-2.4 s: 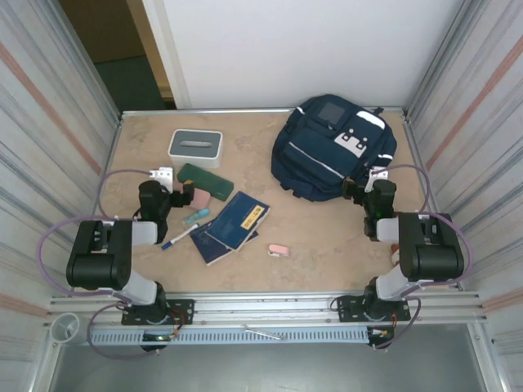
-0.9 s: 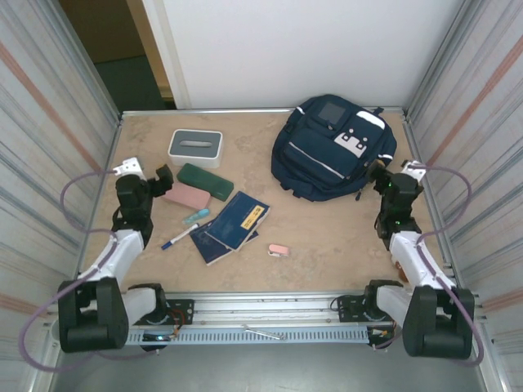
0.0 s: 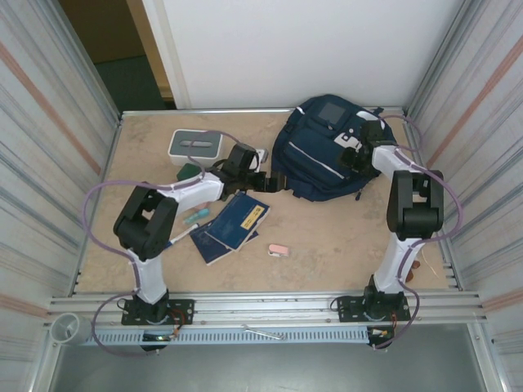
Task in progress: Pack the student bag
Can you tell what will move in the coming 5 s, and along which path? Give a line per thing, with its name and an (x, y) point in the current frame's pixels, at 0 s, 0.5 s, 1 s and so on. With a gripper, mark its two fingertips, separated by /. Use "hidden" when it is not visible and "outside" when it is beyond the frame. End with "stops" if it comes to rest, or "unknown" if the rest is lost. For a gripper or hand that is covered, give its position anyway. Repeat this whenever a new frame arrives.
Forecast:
navy backpack: (333, 148) (326, 148) (311, 151) (307, 151) (304, 150) (301, 148) (295, 145) stops
robot's left gripper: (260, 181)/(282, 183) (263, 184)/(283, 185) (252, 184)/(270, 182) (252, 180)/(271, 178) (252, 179)/(271, 178) (258, 186)/(272, 187) (281, 194)/(298, 200) (282, 180)/(294, 183) (293, 179)/(294, 179) (281, 179)/(281, 179) (276, 187)/(276, 188)
robot's right gripper: (341, 163)/(356, 169) (341, 164)/(341, 164) (329, 160)/(329, 160) (313, 159)/(313, 159) (338, 167)/(348, 182) (331, 176)/(331, 176) (319, 154)/(319, 154) (319, 156)/(320, 156) (320, 158)/(320, 158) (321, 162)/(321, 162) (317, 164)/(317, 164)

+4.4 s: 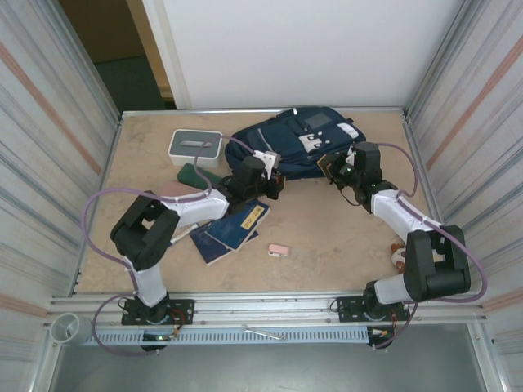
navy backpack: (293, 144) (291, 144) (290, 144) (289, 144) (288, 143) (288, 143) (289, 145) (295, 147) (298, 148) (301, 149) (303, 150)
robot's left gripper: (282, 179)/(282, 179) (276, 185)/(276, 185) (271, 185)/(271, 185) (269, 184)/(270, 184) (273, 188)/(274, 188) (280, 191)/(281, 191) (288, 191)/(289, 192) (267, 189)/(268, 190) (270, 192)/(270, 192) (280, 197)/(280, 197) (278, 199)/(279, 199)
robot's right gripper: (321, 161)/(321, 161) (318, 164)/(318, 164) (320, 166)/(320, 166) (319, 164)/(319, 164) (317, 167)/(317, 167) (318, 165)/(318, 165) (318, 170)/(318, 170) (327, 171)/(327, 171) (333, 168)/(334, 168) (326, 180)/(339, 193) (318, 184)/(318, 185)

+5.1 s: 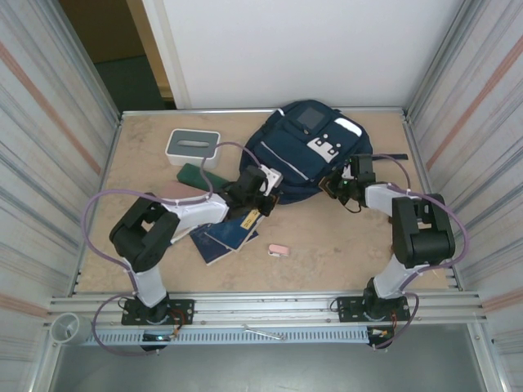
navy backpack: (306, 152) (311, 152) (316, 155) (318, 155) (320, 155) (322, 161) (323, 165) (323, 165) (321, 164) (318, 164) (312, 163)
robot's left gripper: (274, 197)/(275, 198) (267, 193)/(268, 193) (282, 196)/(283, 196) (277, 197)/(278, 198) (267, 192)/(268, 192) (301, 205)/(301, 205) (305, 210)/(305, 210) (292, 207)/(292, 207) (263, 186)/(264, 186) (258, 173)/(260, 174) (249, 168)/(267, 179)
robot's right gripper: (322, 185)/(322, 185) (329, 175)/(335, 181) (309, 184)/(325, 192) (325, 189)/(325, 189) (336, 180)/(336, 180) (352, 175)/(363, 182) (342, 196)/(359, 209) (355, 196)/(355, 196) (353, 187)/(353, 187) (344, 180)/(344, 180) (328, 162)/(328, 162)

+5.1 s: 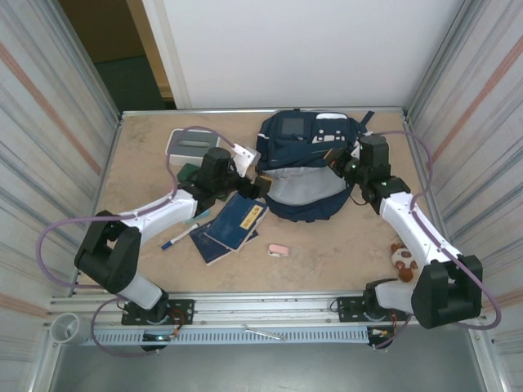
navy backpack: (311, 163) (310, 163) (310, 162) (310, 161) (309, 160) (304, 158) (318, 158) (322, 153) stops
robot's left gripper: (253, 168)/(271, 182) (281, 157)/(291, 181) (289, 166)/(291, 173) (294, 156)/(295, 158) (284, 149)/(284, 150) (286, 149)/(286, 151) (283, 137)/(292, 153) (227, 157)/(249, 167) (206, 212)/(228, 213) (205, 228)/(225, 228) (217, 229)/(235, 228)
robot's right gripper: (328, 156)/(328, 156) (322, 151)/(322, 151) (322, 153)/(322, 153) (324, 168)/(330, 172) (318, 172)/(347, 168) (317, 164)/(325, 161) (327, 169)/(328, 169) (313, 176)/(328, 173) (258, 206)/(278, 206) (246, 216)/(263, 220) (247, 213)/(257, 217)

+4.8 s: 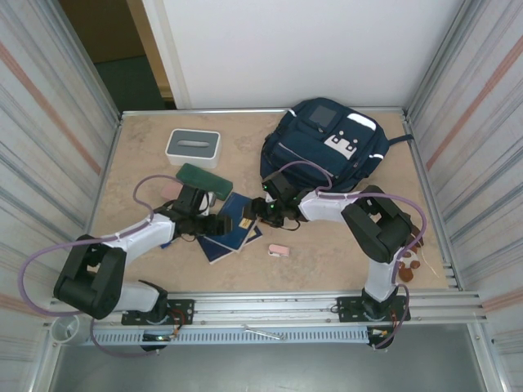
blue book with yellow label: (232, 221) (239, 217) (239, 197) (240, 176) (240, 155) (247, 168) (255, 181) (284, 176) (309, 163) (317, 155) (318, 152)
robot's left gripper: (210, 227)/(229, 227) (220, 229)/(237, 229) (221, 195)/(238, 191) (248, 171)/(252, 169) (226, 167)/(227, 166) (219, 181)/(220, 180) (223, 186)/(225, 185) (274, 186)/(275, 185) (297, 163)/(298, 162) (305, 153)/(306, 151) (300, 153)/(301, 151)
robot's right gripper: (245, 216)/(259, 220) (254, 207)/(255, 208) (284, 168)/(284, 169) (286, 150)/(286, 150) (291, 160)/(313, 160) (291, 186)/(300, 179) (298, 174)/(298, 174) (314, 136)/(314, 136) (312, 133)/(312, 133) (306, 133)/(306, 133) (308, 134)/(308, 134)

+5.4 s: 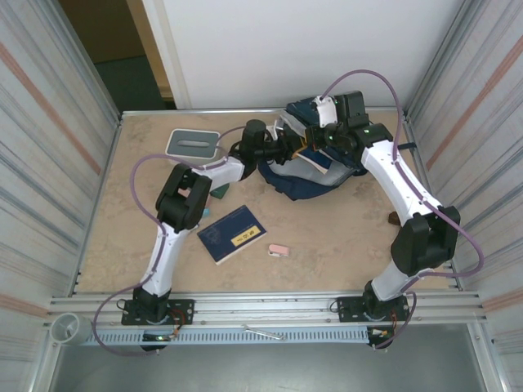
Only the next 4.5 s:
dark navy book with yellow label: (231, 234) (231, 234) (231, 234) (231, 234) (231, 234) (233, 234) (244, 227) (253, 219) stops
robot's left gripper: (306, 148)/(307, 146) (307, 147)/(309, 145) (277, 171)/(289, 166) (220, 209)/(238, 209) (206, 237)/(224, 235) (207, 242)/(224, 239) (219, 244)/(234, 243) (239, 230)/(254, 231) (228, 213)/(244, 213) (230, 217)/(245, 218)
robot's right gripper: (307, 134)/(307, 134) (294, 133)/(294, 133) (314, 143)/(314, 143) (297, 164)/(312, 163) (256, 208)/(276, 198) (241, 228)/(253, 224) (249, 219)/(258, 217) (244, 191)/(254, 190) (263, 213)/(283, 213) (260, 214)/(277, 217)

